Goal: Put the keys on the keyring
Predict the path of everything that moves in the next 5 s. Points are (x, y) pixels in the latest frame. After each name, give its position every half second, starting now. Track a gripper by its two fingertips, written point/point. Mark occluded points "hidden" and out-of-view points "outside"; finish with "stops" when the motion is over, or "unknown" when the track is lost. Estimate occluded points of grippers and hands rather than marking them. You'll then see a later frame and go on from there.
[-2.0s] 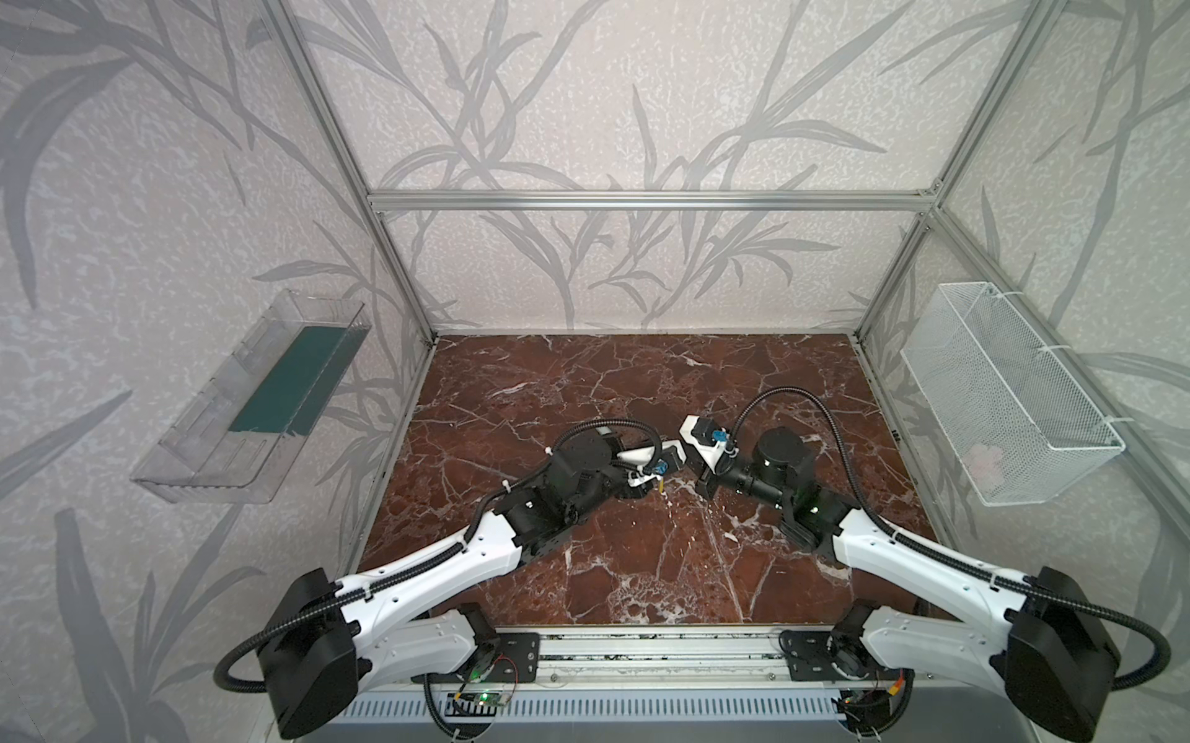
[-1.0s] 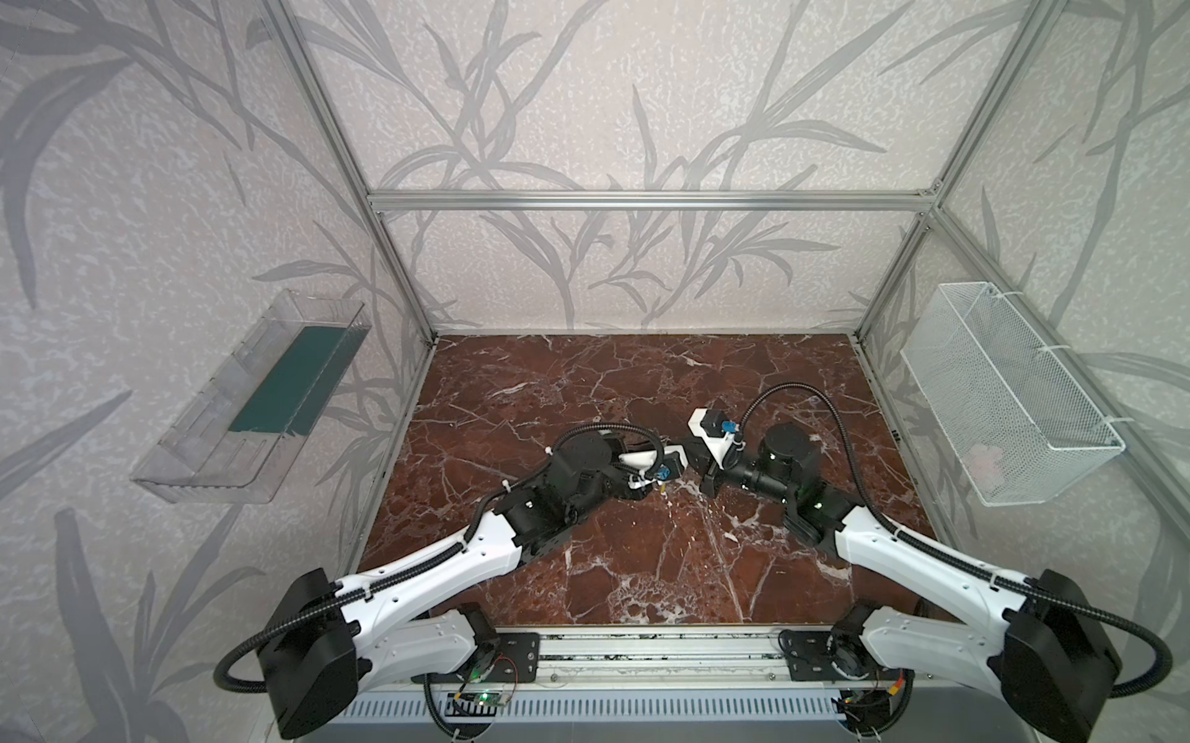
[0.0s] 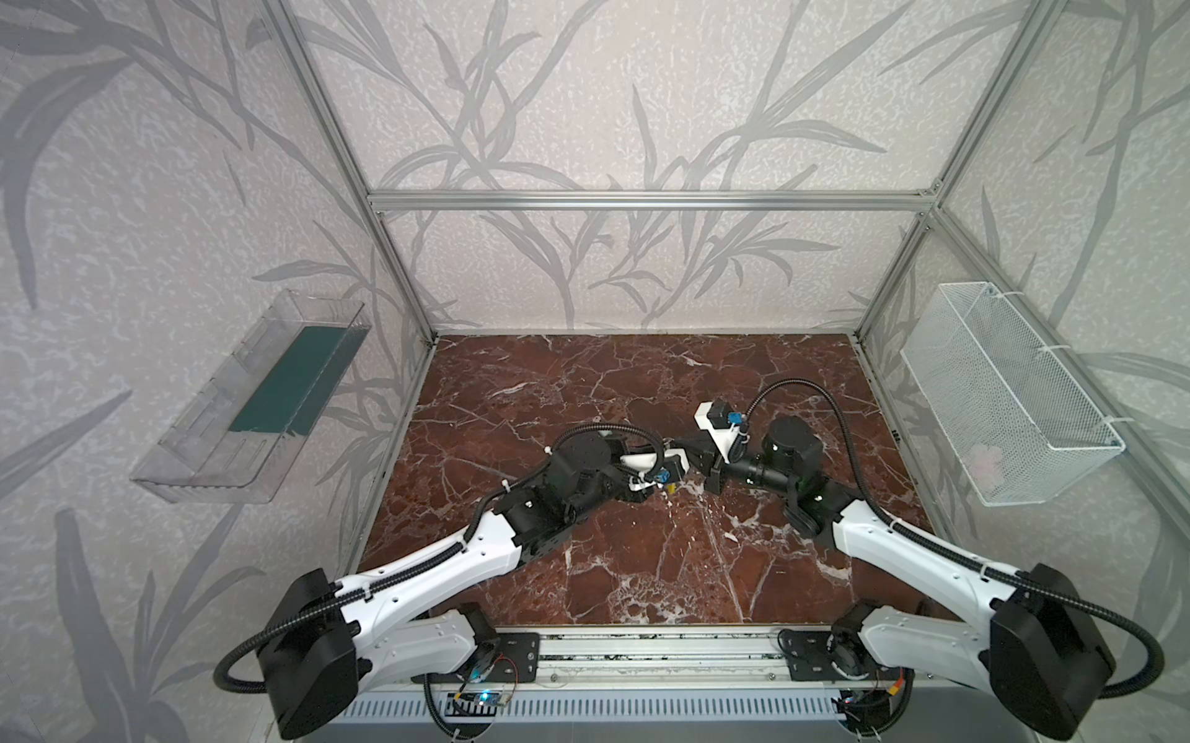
metal keyring with yellow grip: (669, 483) (666, 480) (675, 478) (677, 476) (674, 480) (678, 490) (679, 494) (690, 486) (695, 472) stops
left gripper: (673, 463)/(671, 470) (667, 453)/(667, 461) (670, 445)/(670, 451) (671, 444)/(671, 450) (676, 450)/(676, 457) (684, 461)/(683, 469) (688, 466)/(686, 474) (695, 461)/(694, 468) (697, 448)/(697, 455) (695, 440)/(695, 447) (692, 436)/(693, 444)
right gripper: (679, 444)/(677, 451) (685, 444)/(683, 453) (683, 441)/(683, 449) (690, 439)/(688, 448) (689, 443)/(688, 451) (694, 455)/(694, 463) (697, 461)/(697, 468) (704, 456)/(704, 465) (707, 442)/(707, 452) (704, 434)/(704, 442) (708, 431)/(706, 441)

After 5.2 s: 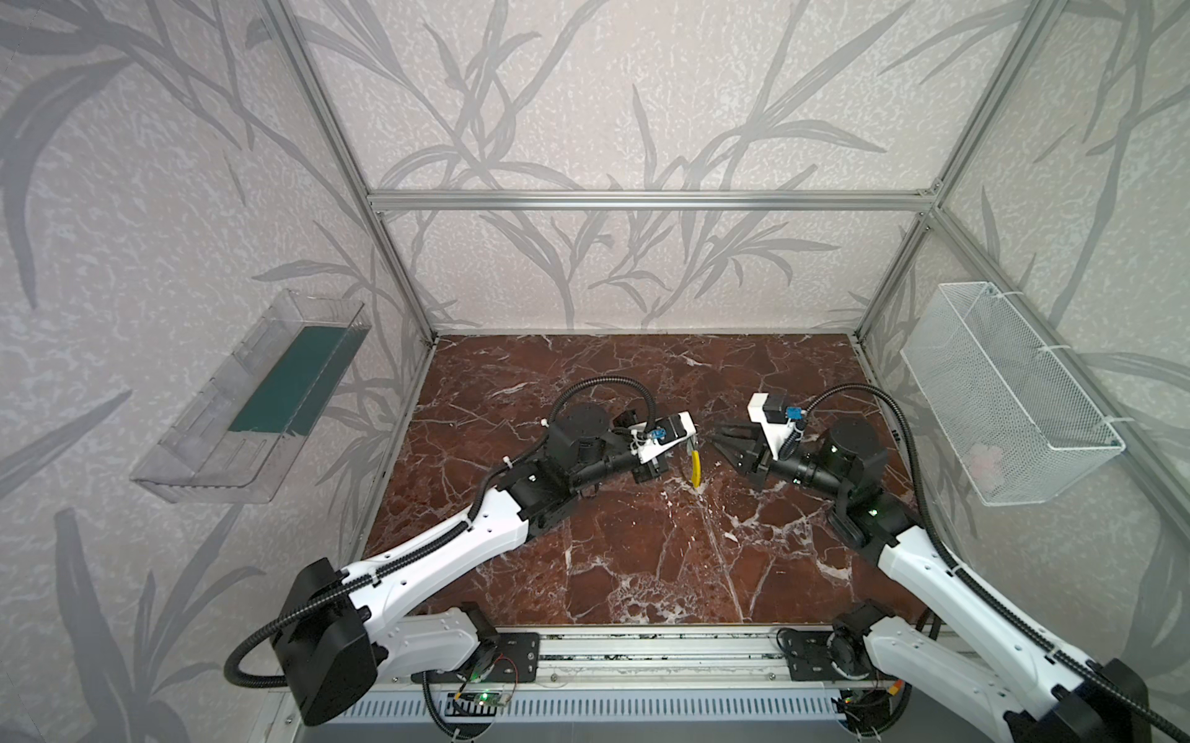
metal keyring with yellow grip: (692, 466) (695, 466) (688, 463) (688, 463) (694, 468) (697, 468) (696, 469) (687, 471) (681, 475) (679, 485) (684, 495)
key with pale teal head: (692, 444) (693, 439) (692, 437) (694, 437) (692, 443) (694, 449) (693, 453) (691, 453) (689, 458) (688, 472) (698, 484)
left gripper: (690, 435)/(692, 442) (690, 432)/(692, 439) (690, 429)/(692, 437) (692, 429)/(692, 437) (692, 431)/(692, 436) (692, 430)/(692, 435) (693, 433)/(693, 439) (692, 435)/(692, 441) (692, 442)/(692, 448) (694, 457)/(692, 464) (698, 470)/(697, 477)
right gripper: (712, 429)/(708, 442) (700, 432)/(699, 441) (694, 430)/(693, 437) (695, 433)/(694, 440) (699, 438)/(699, 446) (714, 440)/(712, 451) (712, 433)/(711, 442) (704, 437)/(703, 443) (701, 442)/(701, 448) (705, 451)/(705, 461) (711, 464)/(711, 473)

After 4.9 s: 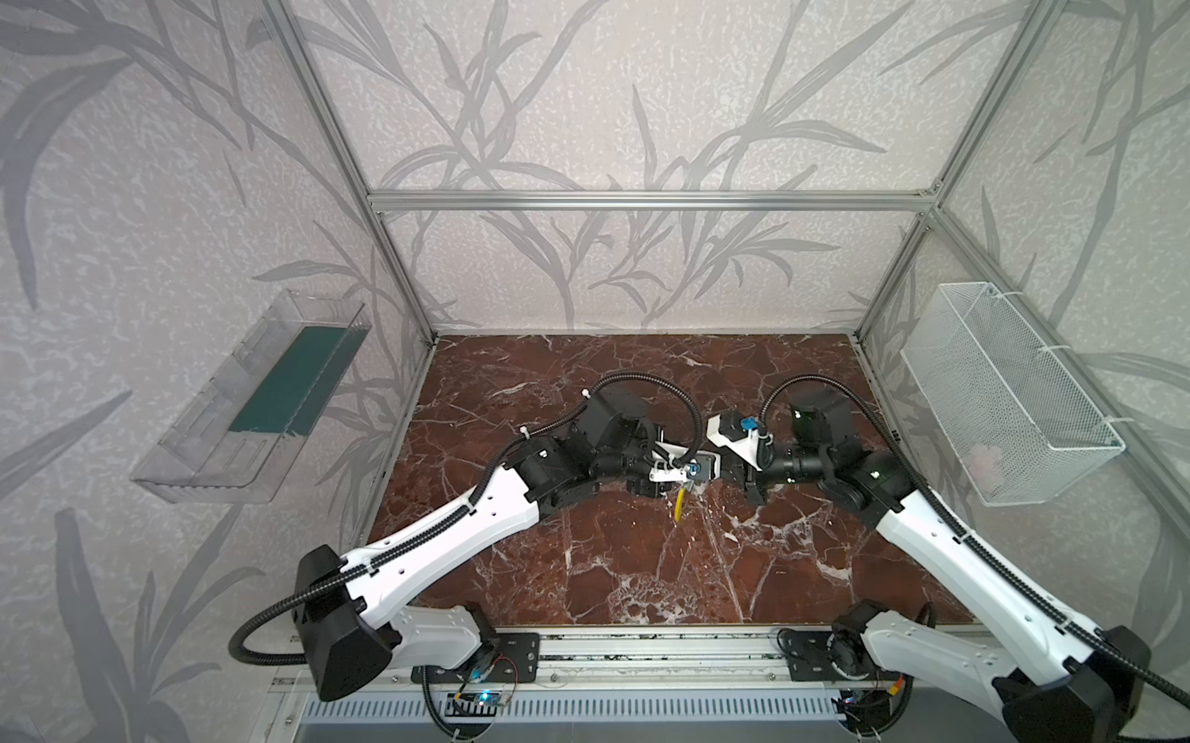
metal keyring with yellow grip: (682, 496) (692, 492) (703, 476) (699, 476) (699, 477) (701, 468) (702, 471) (701, 475) (705, 478) stops
key with pale teal head: (697, 485) (701, 483) (708, 453) (706, 458) (704, 455) (708, 452) (707, 454) (702, 458) (703, 461) (704, 465) (703, 471)
left gripper: (697, 470)/(695, 477) (703, 468)/(701, 476) (710, 444)/(710, 451) (708, 443)/(708, 451) (707, 438)/(707, 445) (705, 428)/(705, 433) (705, 432)/(705, 438) (706, 437)/(706, 443) (707, 441)/(707, 446) (707, 444)/(707, 450) (707, 449)/(707, 456)

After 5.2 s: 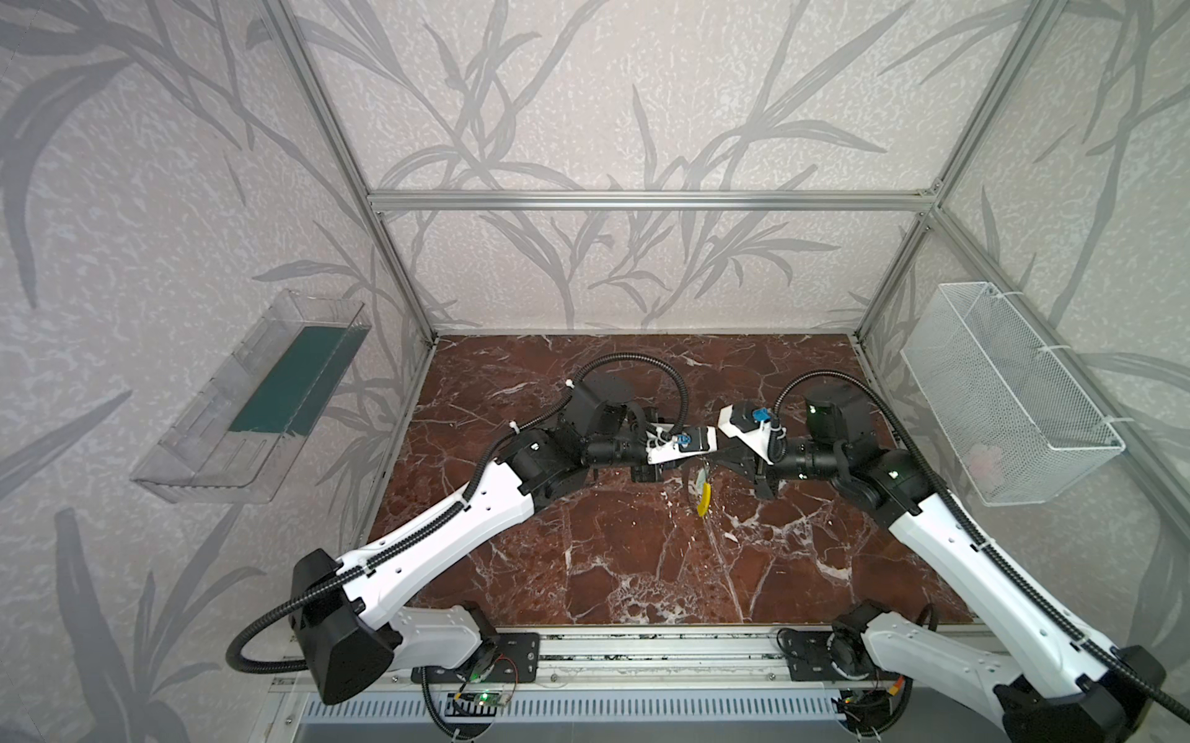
metal keyring with yellow grip: (701, 489) (700, 489) (700, 489) (704, 483) (699, 460) (711, 458) (711, 460) (714, 459) (705, 463) (694, 463) (700, 474)
key with pale teal head: (703, 474) (703, 474) (703, 474) (706, 464) (706, 441) (710, 439) (711, 440) (712, 442) (708, 446) hidden hidden
left gripper: (707, 451)/(707, 459) (707, 454)/(707, 461) (708, 456)/(707, 463) (711, 448)/(710, 455) (710, 424)/(710, 431) (714, 420)/(714, 426) (712, 423)/(712, 429) (707, 428)/(707, 433) (703, 433)/(703, 439) (699, 437)/(699, 444) (692, 443)/(692, 450)

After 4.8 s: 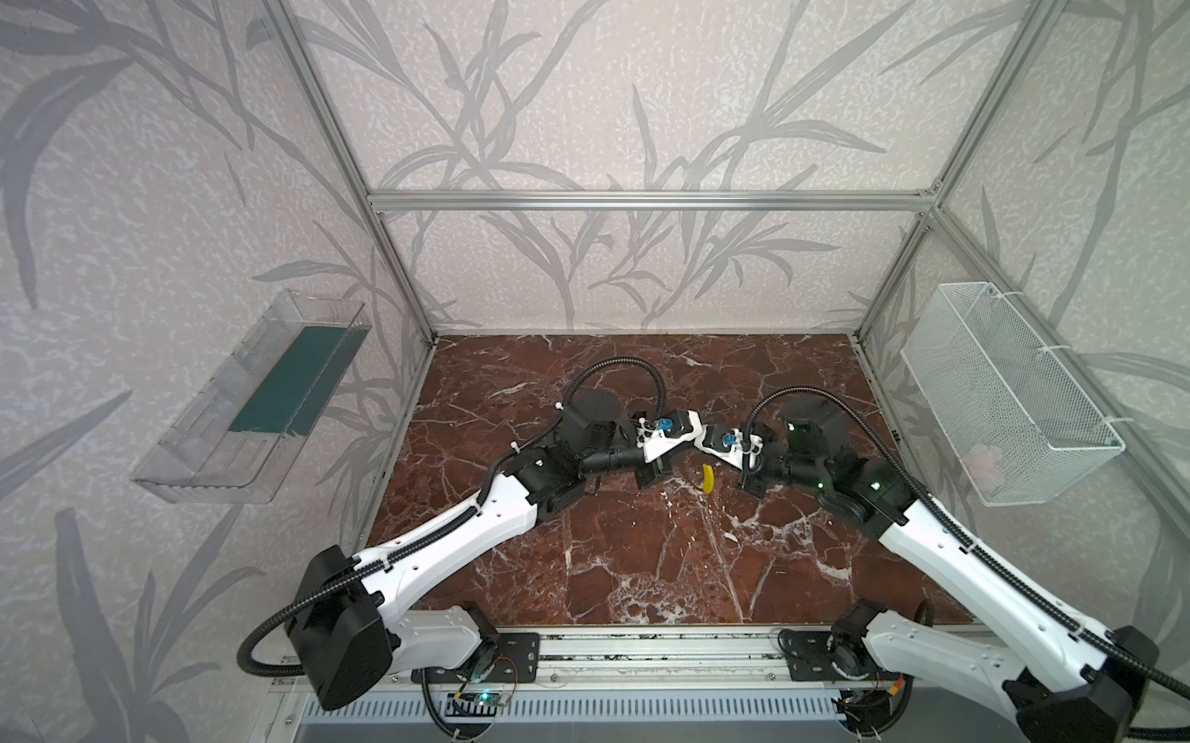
metal keyring with yellow grip: (701, 472) (693, 476) (663, 477) (634, 463) (652, 483) (670, 493) stops
left gripper: (694, 442)/(694, 450) (684, 446)/(684, 453) (655, 455)/(653, 463) (610, 438)/(611, 444) (602, 436)/(605, 441) (607, 438)/(611, 444) (598, 426)/(600, 432) stops
right gripper: (703, 451)/(703, 459) (696, 456)/(696, 464) (669, 463)/(671, 470) (644, 464)/(648, 472) (671, 482)/(675, 490) (702, 472)/(703, 484) (653, 445)/(655, 456) (615, 436)/(620, 445) (625, 458)/(631, 467) (628, 466)/(636, 476) (630, 466)/(637, 476)

